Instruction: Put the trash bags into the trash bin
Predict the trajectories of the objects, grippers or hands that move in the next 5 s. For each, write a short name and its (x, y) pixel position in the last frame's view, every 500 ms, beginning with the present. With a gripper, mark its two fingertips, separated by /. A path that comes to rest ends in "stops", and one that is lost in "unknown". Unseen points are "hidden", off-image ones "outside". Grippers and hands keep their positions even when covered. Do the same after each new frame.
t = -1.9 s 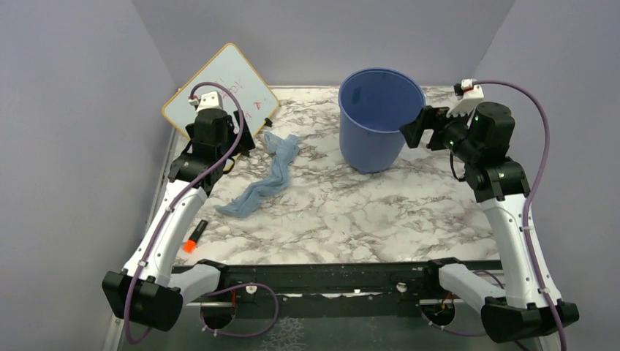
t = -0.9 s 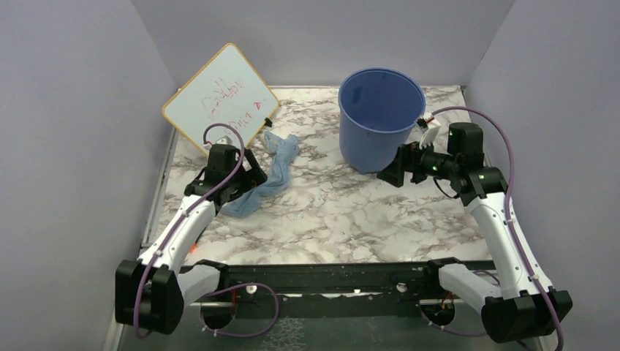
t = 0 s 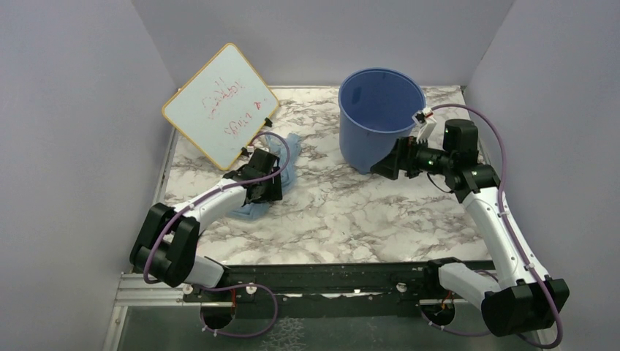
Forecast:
light blue plastic trash bag: (270, 179) (293, 185) (309, 198) (320, 208) (329, 214) (329, 214) (329, 214) (329, 214) (329, 214) (329, 214) (330, 209)
blue trash bin: (379, 118) (379, 118) (376, 112) (379, 112) (379, 112) (378, 106) (377, 101) stops
robot's left gripper: (259, 197)/(278, 195) (283, 201)/(288, 201) (293, 216)/(297, 217) (303, 226)/(307, 228) (314, 235)/(318, 236) (313, 232)/(318, 234) (315, 232)/(319, 235) (317, 226)/(336, 239) (290, 197)/(318, 204) (265, 198)/(295, 197) (254, 200)/(283, 197)
robot's right gripper: (371, 168)/(388, 164) (364, 159)/(386, 161) (365, 142)/(388, 151) (369, 150)/(393, 158) (369, 154)/(391, 163) (361, 144)/(382, 151) (363, 151)/(384, 159) (375, 166)/(399, 166) (341, 209)/(351, 194) (315, 254)/(313, 230) (314, 240)/(314, 233)

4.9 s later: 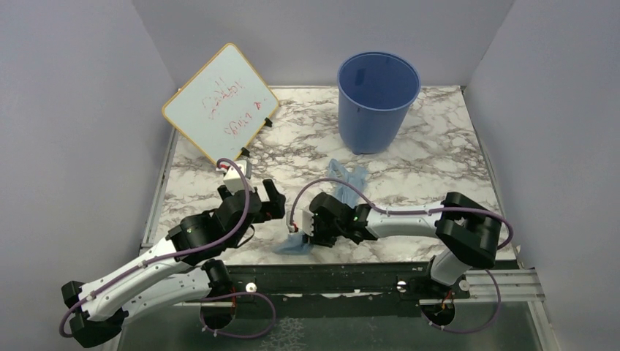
light blue plastic trash bag: (328, 209) (343, 202) (358, 196) (368, 188) (367, 169) (355, 168) (354, 195) (354, 210) (353, 213) (343, 216) (339, 214)
robot's left gripper: (254, 200)/(284, 197) (254, 202)/(283, 199) (271, 210)/(300, 211) (276, 209)/(304, 211) (274, 210)/(302, 211) (273, 212)/(302, 213) (268, 205)/(292, 199) (287, 212)/(307, 208) (291, 221)/(308, 217) (292, 225)/(307, 221) (299, 221)/(311, 217)
robot's right gripper: (314, 242)/(314, 233) (331, 187)/(331, 187) (322, 185)/(322, 185) (344, 161)/(345, 161) (354, 143)/(354, 142) (330, 160)/(332, 159) (324, 212)/(335, 209) (333, 198)/(354, 194) (332, 210)/(345, 205) (339, 209)/(340, 209) (344, 206)/(344, 206)

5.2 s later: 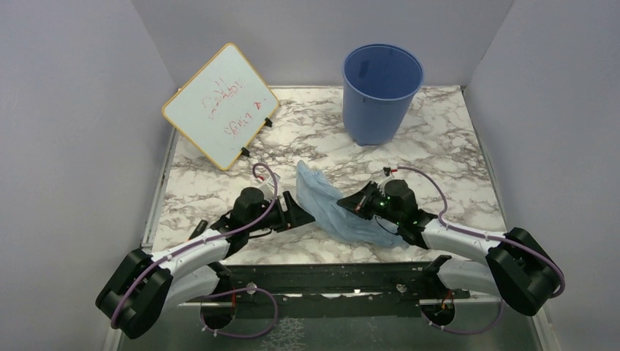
light blue plastic trash bag: (339, 212) (338, 211) (338, 213) (337, 216) (340, 224) (341, 226) (339, 223) (332, 213) (328, 212) (323, 208) (322, 207)
robot's left gripper: (303, 221)/(314, 218) (311, 216)/(315, 214) (299, 204)/(299, 204) (287, 203)/(287, 203) (295, 214)/(295, 214) (295, 218)/(295, 218) (280, 216)/(300, 219) (288, 210)/(307, 209) (303, 213)/(308, 213) (294, 201)/(294, 201) (291, 207)/(291, 207)
robot's right gripper: (338, 202)/(338, 202) (334, 199)/(334, 199) (355, 179)/(355, 179) (366, 195)/(375, 195) (338, 188)/(352, 185) (326, 191)/(338, 186) (337, 183)/(338, 183) (340, 181)/(340, 181) (336, 183)/(336, 183) (355, 168)/(355, 168) (354, 181)/(365, 181)

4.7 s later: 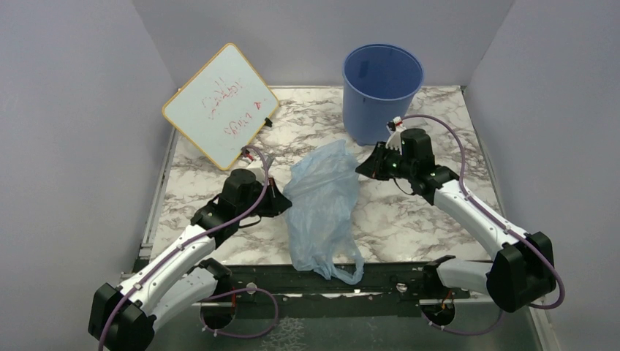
light blue plastic trash bag: (322, 207) (322, 207) (321, 209) (320, 213) (318, 215) (315, 216) (324, 206) (332, 198) (333, 200) (332, 196) (334, 195)
robot's left gripper: (291, 202)/(291, 202) (294, 207)/(294, 207) (295, 209)/(297, 209) (286, 214)/(304, 212) (287, 225)/(305, 221) (289, 225)/(306, 221) (289, 219)/(306, 216) (288, 222)/(306, 220) (293, 227)/(306, 223) (304, 225)/(304, 225) (296, 203)/(296, 203)
robot's right gripper: (357, 169)/(360, 169) (350, 197)/(361, 197) (344, 212)/(344, 212) (349, 195)/(349, 196) (339, 212)/(350, 215) (324, 220)/(336, 219) (335, 217)/(335, 217) (348, 209)/(348, 209) (348, 209)/(348, 209) (348, 210)/(348, 210) (364, 187)/(364, 187)

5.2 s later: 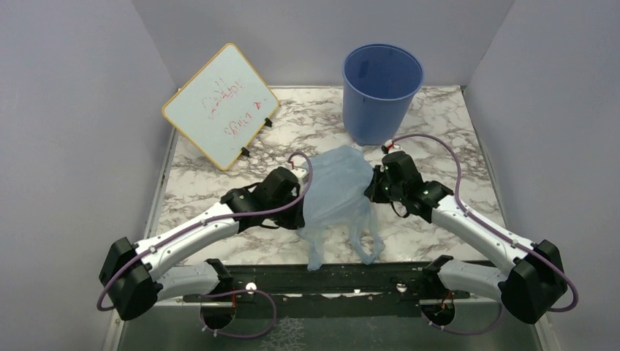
light blue plastic trash bag: (336, 197) (329, 221) (324, 237) (330, 236) (337, 234) (342, 238) (343, 241) (343, 242) (331, 240) (326, 224) (333, 192)
robot's left gripper: (303, 223)/(303, 223) (281, 203)/(308, 211) (286, 199)/(310, 204) (299, 205)/(302, 206) (310, 200)/(310, 200) (314, 204)/(314, 204) (316, 208)/(316, 208) (315, 210)/(315, 210) (311, 209)/(312, 210) (281, 202)/(306, 205) (275, 215)/(299, 215)
robot's right gripper: (367, 192)/(367, 192) (356, 222)/(356, 222) (350, 234)/(360, 230) (351, 189)/(373, 189) (336, 189)/(354, 188) (339, 185)/(360, 182) (337, 188)/(352, 187) (340, 187)/(352, 187) (343, 198)/(343, 198) (348, 182)/(348, 182) (355, 145)/(373, 150)

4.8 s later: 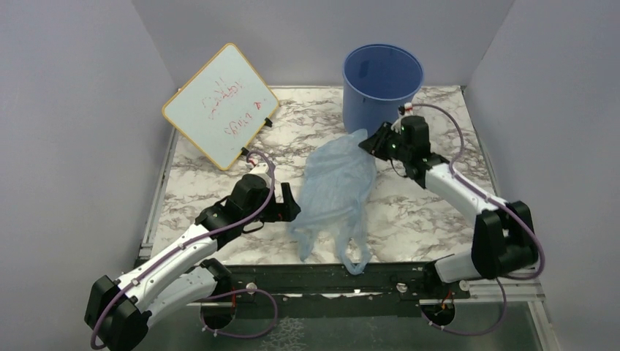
light blue plastic trash bag: (335, 191) (331, 194) (330, 195) (330, 192) (328, 188) (325, 192) (320, 184) (319, 188) (322, 197) (325, 210) (324, 217)
robot's left gripper: (274, 208)/(299, 208) (278, 227)/(300, 224) (277, 225)/(295, 221) (270, 225)/(288, 220) (270, 218)/(289, 214) (272, 203)/(293, 202) (301, 173)/(316, 181) (301, 200)/(301, 200) (308, 198)/(308, 198) (316, 212)/(316, 212) (316, 216)/(316, 216)
robot's right gripper: (360, 145)/(364, 147) (337, 184)/(352, 180) (320, 230)/(326, 207) (318, 217)/(319, 204) (319, 179)/(319, 179) (326, 180)/(327, 180) (318, 152)/(318, 152) (330, 155)/(330, 155) (328, 178)/(342, 162) (324, 209)/(328, 185) (317, 209)/(317, 209)

